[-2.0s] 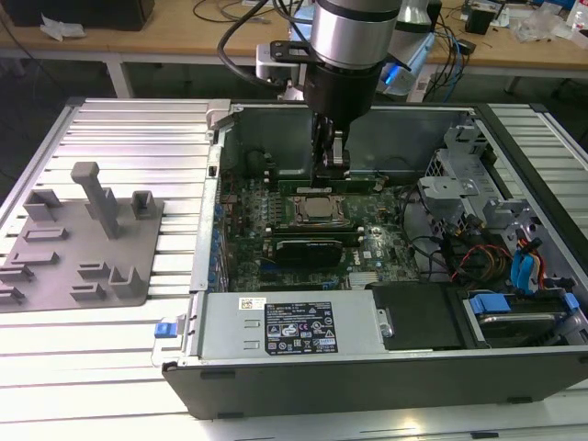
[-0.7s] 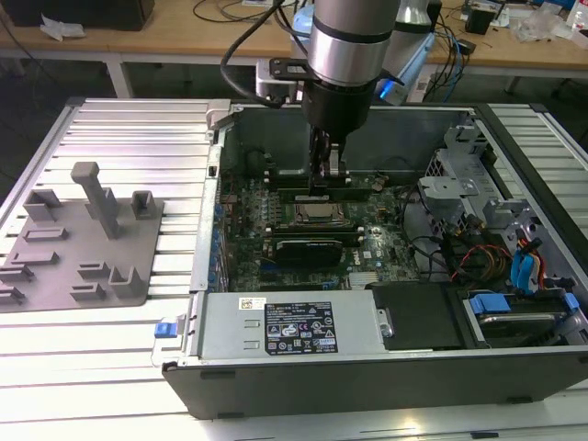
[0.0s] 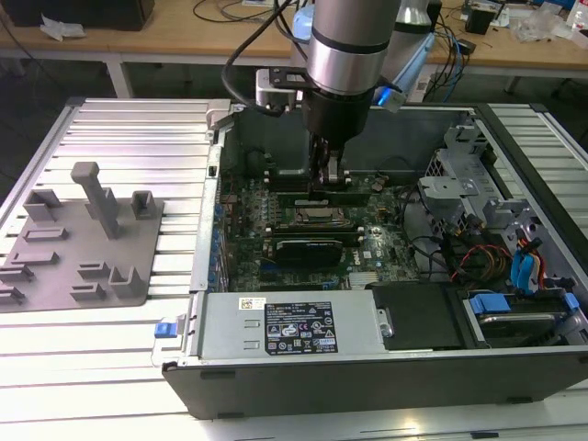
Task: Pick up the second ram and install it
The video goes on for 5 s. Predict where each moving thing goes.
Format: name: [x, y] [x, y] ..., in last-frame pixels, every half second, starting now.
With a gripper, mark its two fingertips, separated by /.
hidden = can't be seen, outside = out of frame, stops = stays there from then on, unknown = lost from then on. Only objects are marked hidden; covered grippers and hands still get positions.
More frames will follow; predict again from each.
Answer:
green RAM stick: [322, 200] [322, 203] [321, 206] [320, 210] [320, 214] [319, 218] [318, 222] stops
gripper: [311, 209]/[311, 209] [311, 210]/[311, 210] [311, 213]/[311, 213] [310, 217]/[310, 217] [309, 222]/[309, 222] [308, 227]/[308, 227] [307, 229]/[307, 229] stops

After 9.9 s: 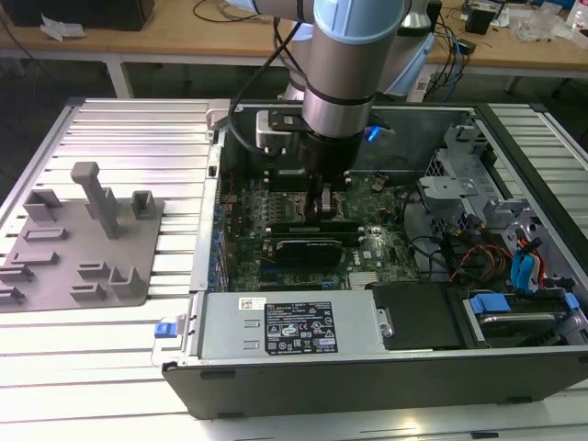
gripper: [306, 227]/[307, 235] [314, 227]/[315, 235] [315, 226]/[316, 233] [315, 227]/[315, 230] [315, 227]/[315, 227] [315, 227]/[315, 227] [315, 227]/[315, 227] [322, 227]/[322, 227] [335, 227]/[335, 227] [345, 226]/[345, 226] [349, 226]/[349, 226]

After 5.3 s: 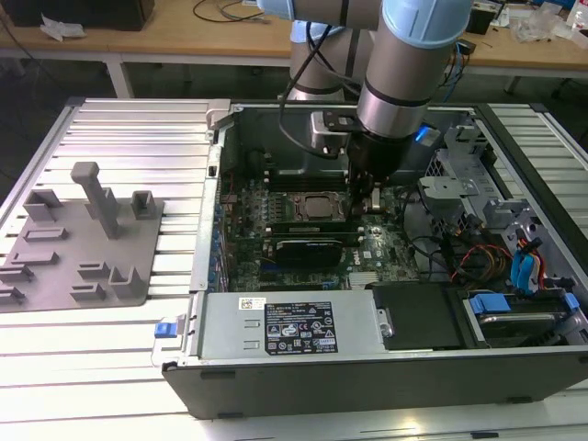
gripper: [349, 229]/[349, 229] [348, 232]/[348, 232] [348, 233]/[348, 233] [348, 233]/[348, 233] [349, 230]/[349, 230] [347, 227]/[347, 227] [328, 228]/[328, 228] [311, 228]/[311, 228] [293, 230]/[293, 230] [291, 233]/[291, 233] [291, 235]/[291, 235]

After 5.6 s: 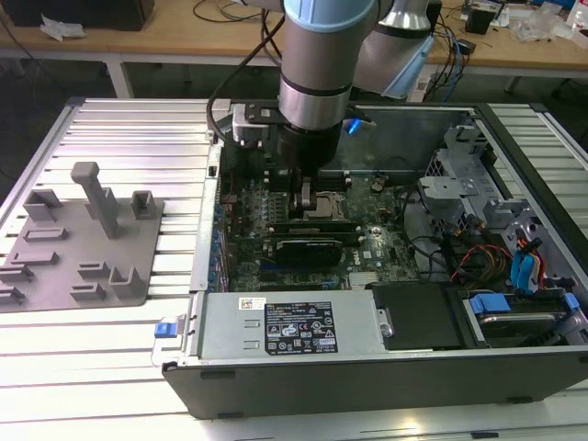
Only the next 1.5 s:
gripper: [292, 227]/[292, 227] [297, 227]/[297, 227] [313, 226]/[313, 226] [319, 226]/[319, 226]

